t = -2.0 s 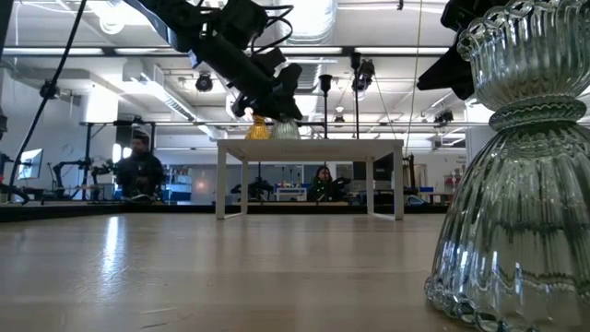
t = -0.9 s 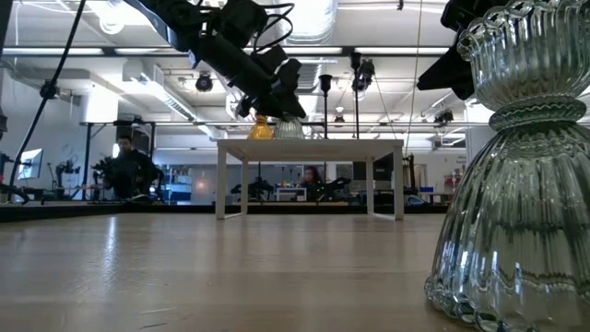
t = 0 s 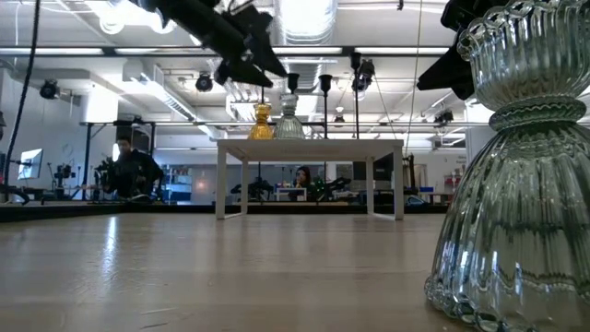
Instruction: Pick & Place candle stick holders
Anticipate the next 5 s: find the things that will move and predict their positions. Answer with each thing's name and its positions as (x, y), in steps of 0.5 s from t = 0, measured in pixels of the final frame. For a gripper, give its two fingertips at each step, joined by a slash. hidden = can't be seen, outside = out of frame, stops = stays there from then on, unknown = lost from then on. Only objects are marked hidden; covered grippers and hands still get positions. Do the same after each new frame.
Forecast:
clear glass candlestick holder: (524, 172) (524, 172) (524, 172) (524, 172) (524, 172) (524, 172) (524, 172) (524, 172) (524, 172) (510, 172) (488, 172)
robot's left gripper: (272, 82)/(283, 74) (253, 28)/(258, 10) outside (213, 23)/outside (196, 49)/(182, 23) (167, 66)/(149, 40) (164, 77)/(149, 53) stops
robot's right gripper: (418, 83)/(417, 87) (418, 83)/(417, 87) (419, 83)/(417, 87) (397, 21)/(395, 28) outside outside outside/(550, 14) outside outside/(559, 134) outside/(493, 147) outside/(470, 180)

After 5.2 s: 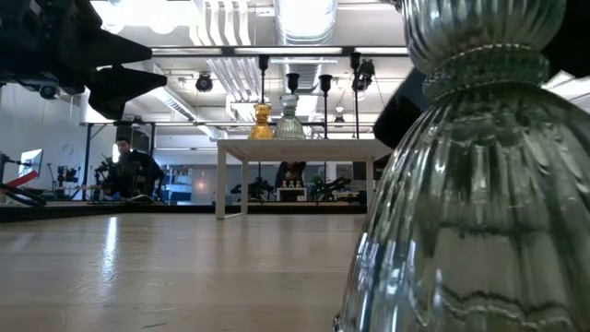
clear glass candlestick holder: (479, 172) (472, 173) (470, 173) (470, 173) (470, 173) (470, 173) (453, 175) (410, 178) (370, 183) (349, 191) (352, 180)
robot's right gripper: (585, 42)/(446, 168) (515, 63)/(432, 164) outside/(407, 44) outside outside outside/(410, 41) outside/(427, 73) (398, 91)/(391, 107) (359, 177)/(357, 179) (343, 188)/(343, 189) (352, 157)/(352, 157)

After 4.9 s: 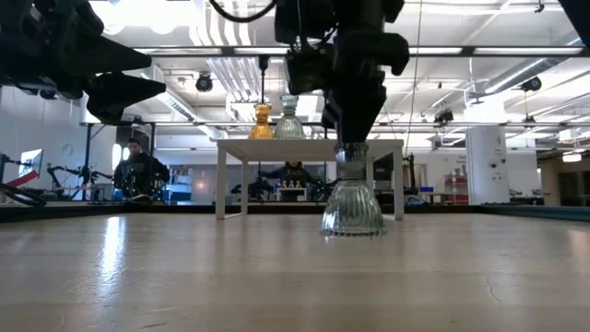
clear glass candlestick holder: (353, 192) (348, 134) (340, 95) (331, 97) (328, 110) (326, 114) (327, 115) stops
robot's left gripper: (163, 85)/(150, 62) (164, 85)/(153, 64) (171, 51)/(162, 29) (170, 58)/(160, 39) stops
robot's right gripper: (350, 172)/(349, 173) (354, 116)/(354, 116) (343, 64)/(343, 65) (336, 84)/(336, 85) (333, 95)/(333, 96) (330, 99)/(331, 99) (333, 104)/(333, 105) (328, 107)/(330, 109) (325, 106)/(328, 111) (326, 107)/(332, 114) (328, 106)/(335, 113)

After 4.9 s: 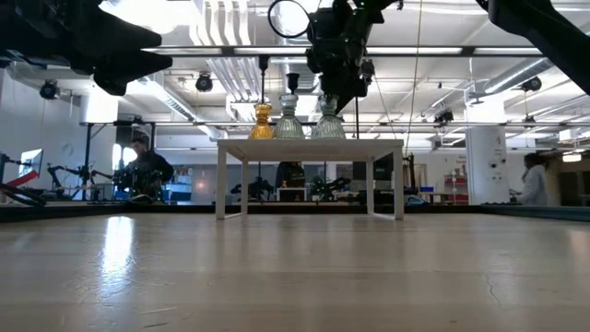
robot's left gripper: (170, 59)/(160, 41) (170, 60)/(160, 41) (170, 63)/(160, 45) (170, 63)/(159, 43) (146, 56)/(121, 27) outside outside outside outside outside outside
robot's right gripper: (327, 107)/(334, 114) (325, 91)/(332, 99) (349, 28)/(354, 45) outside (441, 6)/(441, 6) (443, 42)/(443, 42) (425, 38)/(425, 38) stops

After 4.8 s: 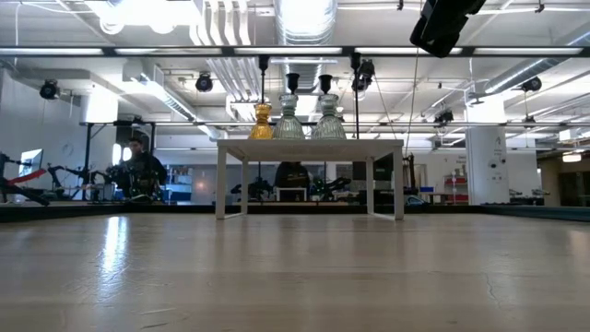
amber glass candlestick holder: hidden hidden (38, 171) (207, 83) (301, 68) (339, 60) (337, 60) (333, 61) (330, 63) (341, 63) (355, 63)
robot's left gripper: outside outside outside (194, 68)/(193, 67) (293, 59)/(292, 58) (320, 48)/(319, 47) (312, 51)/(312, 50) (312, 50)/(312, 48) (310, 51)/(309, 50) (311, 51)/(311, 49) (312, 56)/(309, 46)
robot's right gripper: (425, 38)/(425, 38) (417, 33)/(417, 34) (413, 39)/(413, 39) (382, 51)/(382, 51) (369, 31)/(362, 44) (353, 39)/(346, 58) (314, 65)/(309, 86) (311, 59)/(306, 77) (309, 54)/(304, 71) (308, 54)/(304, 65) (315, 60)/(311, 69)

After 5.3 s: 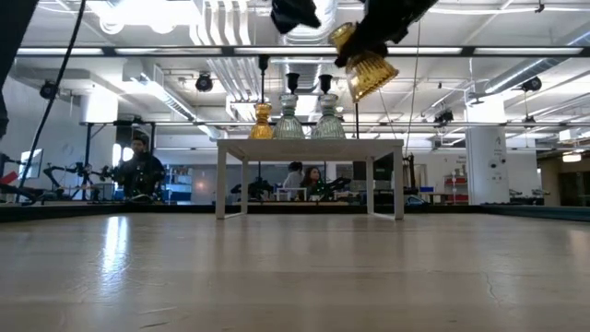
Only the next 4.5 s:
amber glass candlestick holder: (364, 63) (372, 71) (380, 78) (369, 93) (367, 103) (369, 110) (371, 115) (368, 117) stops
robot's left gripper: (314, 31)/(311, 19) outside (202, 42)/(198, 34) (190, 68)/(186, 61) (184, 88)/(182, 84) (185, 100)/(183, 96) stops
robot's right gripper: (339, 57)/(336, 65) (374, 44)/(372, 51) (365, 66)/(367, 71) (355, 85)/(358, 89) (353, 99)/(357, 102) (357, 103)/(361, 106) (359, 108)/(363, 112) (355, 105)/(359, 109) (352, 107)/(357, 111) (351, 118)/(357, 121)

